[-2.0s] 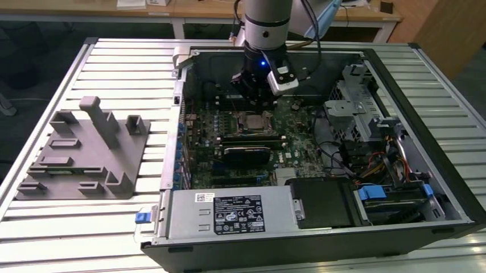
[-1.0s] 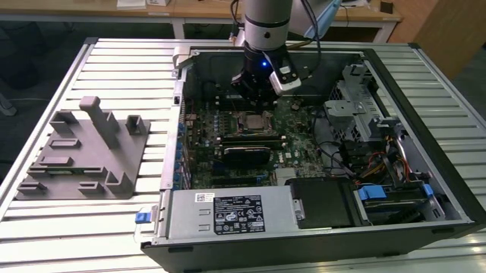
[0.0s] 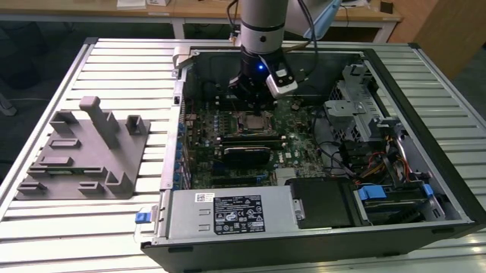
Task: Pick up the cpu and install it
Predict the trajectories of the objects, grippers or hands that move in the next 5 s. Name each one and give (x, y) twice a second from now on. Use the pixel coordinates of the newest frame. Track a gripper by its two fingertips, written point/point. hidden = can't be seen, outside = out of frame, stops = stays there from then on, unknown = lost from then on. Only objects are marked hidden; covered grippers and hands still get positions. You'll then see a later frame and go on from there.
gripper: (256, 114)/(256, 114) (256, 116)/(256, 116) (254, 116)/(253, 116) (249, 116)/(249, 116) (246, 118)/(245, 118) (244, 119)/(243, 119) stops

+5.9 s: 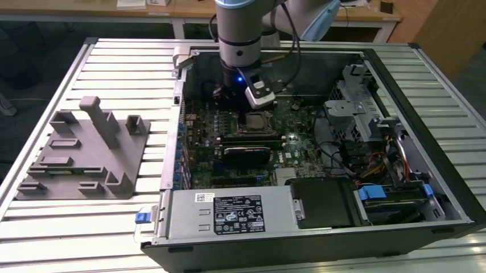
gripper: (241, 121)/(241, 121) (240, 121)/(240, 121) (240, 121)/(240, 121) (240, 121)/(240, 121) (240, 120)/(240, 120) (240, 118)/(240, 118) (241, 116)/(240, 116) (241, 115)/(241, 115) (244, 115)/(244, 115) (248, 115)/(248, 115) (252, 116)/(252, 116)

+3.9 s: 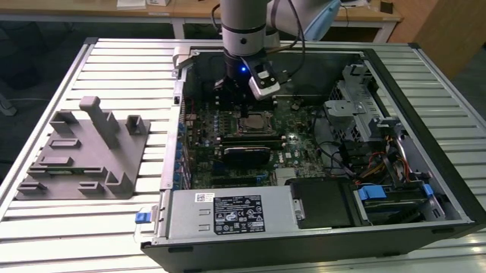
gripper: (243, 115)/(243, 115) (247, 115)/(247, 115) (251, 116)/(251, 116) (253, 116)/(253, 116) (253, 115)/(253, 115) stops

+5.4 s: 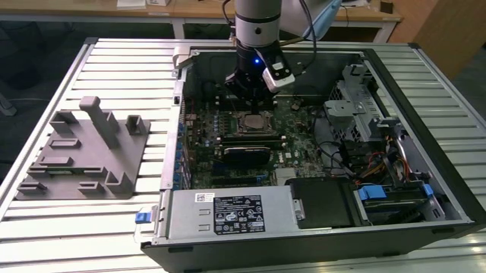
gripper: (254, 111)/(254, 111) (251, 112)/(251, 112) (247, 112)/(247, 112) (240, 112)/(240, 112) (233, 112)/(233, 112) (228, 112)/(228, 112) (225, 112)/(225, 112) (224, 109)/(224, 109) (224, 105)/(223, 105) stops

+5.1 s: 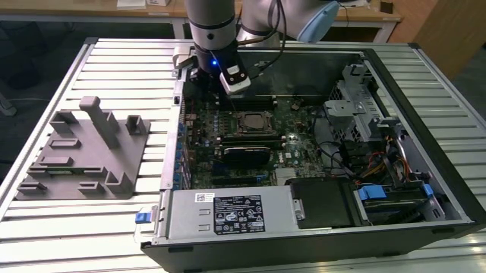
thin metal socket lever: (230, 104) (231, 103) (232, 103) (234, 102) (236, 102) (238, 102) (242, 103) (246, 104) (250, 106) stops
gripper: (224, 102)/(223, 102) (224, 101)/(223, 101) (225, 101)/(225, 101) (227, 101)/(227, 101) (230, 101)/(230, 101) (233, 101)/(232, 101) (235, 101)/(235, 101) (238, 101)/(237, 101) (240, 101)/(240, 101) (242, 101)/(242, 101) (245, 101)/(244, 101)

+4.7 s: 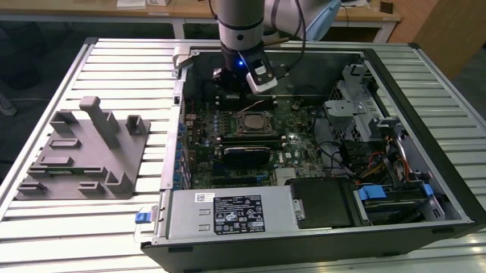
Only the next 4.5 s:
gripper: (243, 101)/(243, 101) (246, 101)/(246, 101) (248, 101)/(247, 101) (248, 101)/(247, 101) (249, 102)/(249, 102) (252, 102)/(252, 102) (253, 103)/(253, 103) (253, 104)/(253, 104) stops

